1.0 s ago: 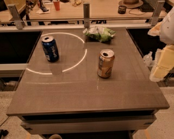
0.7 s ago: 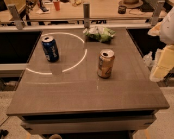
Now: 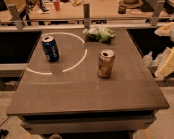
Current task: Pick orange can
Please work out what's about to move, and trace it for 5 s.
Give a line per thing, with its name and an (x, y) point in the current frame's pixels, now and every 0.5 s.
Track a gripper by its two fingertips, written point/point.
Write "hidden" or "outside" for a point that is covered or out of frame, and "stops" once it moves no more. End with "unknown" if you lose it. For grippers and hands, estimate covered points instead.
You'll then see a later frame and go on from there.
robot gripper: (156, 32)/(157, 75) (159, 42)/(166, 83) (157, 48)/(172, 89) (157, 48)/(171, 91) (158, 49)/(169, 94) (143, 45)/(147, 86) (128, 43)/(126, 80) (118, 46)/(115, 79) (112, 48)/(109, 79) (106, 52)/(104, 75) (100, 56)/(99, 72)

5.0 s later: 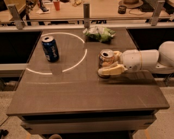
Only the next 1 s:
orange can: (106, 64) (106, 61) (108, 53)
robot gripper: (100, 56)/(99, 72) (98, 54)/(99, 67) (99, 48)/(100, 59)

